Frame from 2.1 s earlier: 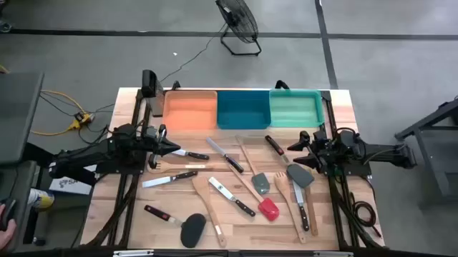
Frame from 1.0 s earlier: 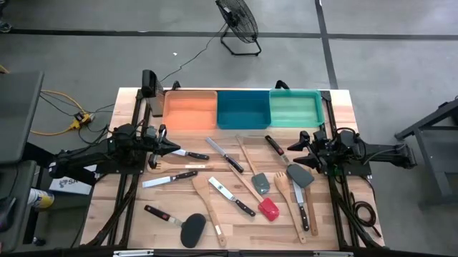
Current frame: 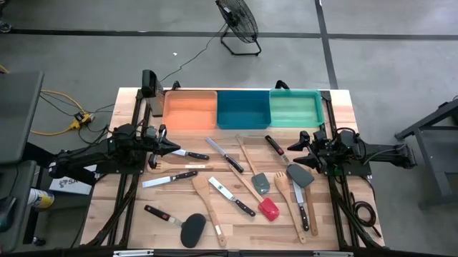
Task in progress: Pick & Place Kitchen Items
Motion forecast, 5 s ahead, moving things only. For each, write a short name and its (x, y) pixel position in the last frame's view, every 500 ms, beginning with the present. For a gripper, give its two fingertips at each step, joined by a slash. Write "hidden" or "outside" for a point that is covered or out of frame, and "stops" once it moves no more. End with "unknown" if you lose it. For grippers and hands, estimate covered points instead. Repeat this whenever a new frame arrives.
robot's right gripper: (293, 160)/(287, 149) (293, 160)/(287, 149) (293, 160)/(287, 150) (293, 160)/(287, 150) (292, 158)/(287, 148) (292, 158)/(287, 148) (290, 147)/(287, 138) (290, 148)/(288, 138) (284, 134)/(289, 125) (286, 129)/(294, 122) (275, 138)/(282, 131)

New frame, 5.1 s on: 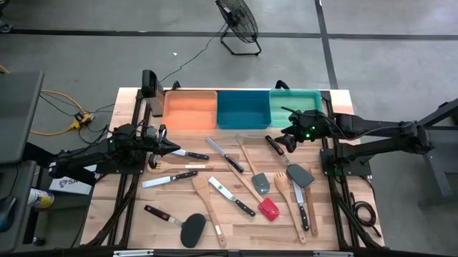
robot's left gripper: (180, 148)/(180, 148) (180, 148)/(180, 148) (180, 140)/(180, 140) (180, 135)/(180, 135) stops
robot's right gripper: (273, 140)/(279, 133) (271, 144)/(279, 137) (269, 144)/(277, 138) (267, 143)/(276, 137) (277, 146)/(287, 141) (280, 159)/(290, 153) (282, 161)/(289, 156) (285, 159)/(286, 158) (286, 159)/(286, 159) (284, 157)/(287, 156) (283, 158)/(291, 154)

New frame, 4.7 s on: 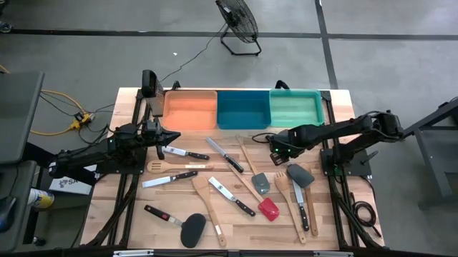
black turner spatula: (291, 163) (291, 163) (291, 164) (292, 164) (298, 163) (308, 139) (309, 113) (307, 102) (301, 102) (299, 105) (300, 109)
robot's right gripper: (283, 157)/(290, 153) (280, 158)/(287, 154) (283, 159)/(288, 156) (283, 160)/(285, 159) (290, 160)/(292, 159) (300, 136)/(301, 134) (303, 111)/(305, 109) (303, 100)/(304, 98) (295, 104)/(296, 102) (292, 105)/(294, 103) (293, 106)/(296, 100)

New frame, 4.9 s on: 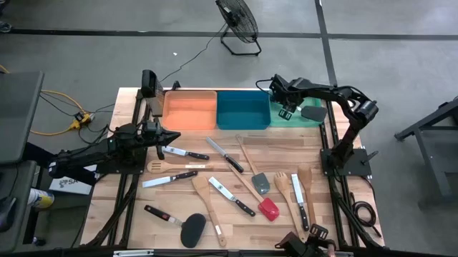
black-handled metal icing spatula: (301, 203) (301, 203) (301, 203) (301, 203) (301, 203) (301, 203) (301, 203) (301, 203) (301, 203) (299, 203) (294, 194)
robot's right gripper: (292, 106)/(294, 101) (294, 110)/(300, 104) (288, 131)/(295, 127) (286, 159)/(294, 156) (295, 185)/(304, 183) (297, 207)/(306, 205) (296, 208)/(306, 207) (298, 209)/(308, 207) (297, 209)/(307, 208) (297, 210)/(304, 209) (299, 207)/(301, 207)

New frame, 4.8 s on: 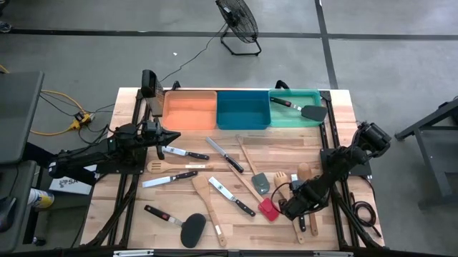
black-handled metal icing spatula: (298, 203) (287, 180) (275, 158) (259, 130) (255, 110) (251, 95) (246, 95) (243, 101) (241, 106) (240, 110) (240, 110)
robot's right gripper: (300, 210)/(302, 210) (300, 198)/(302, 197) (278, 167)/(280, 166) (258, 137)/(259, 136) (252, 117)/(253, 115) (253, 99)/(255, 98) (249, 101)/(250, 99) (245, 109)/(246, 107) (245, 114)/(246, 112) stops

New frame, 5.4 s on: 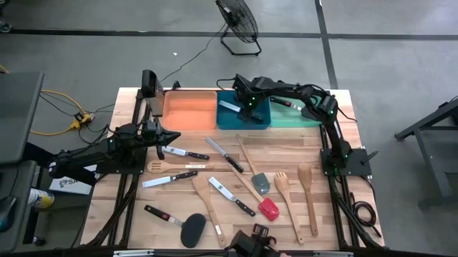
robot's right gripper: (243, 114)/(247, 107) (257, 115)/(265, 108) (268, 121)/(276, 114) (267, 139)/(275, 131) (263, 159)/(269, 149) (269, 172)/(277, 163) (279, 186)/(288, 178) (257, 178)/(266, 171) (250, 174)/(259, 168) (250, 174)/(258, 169) (254, 175)/(259, 172)

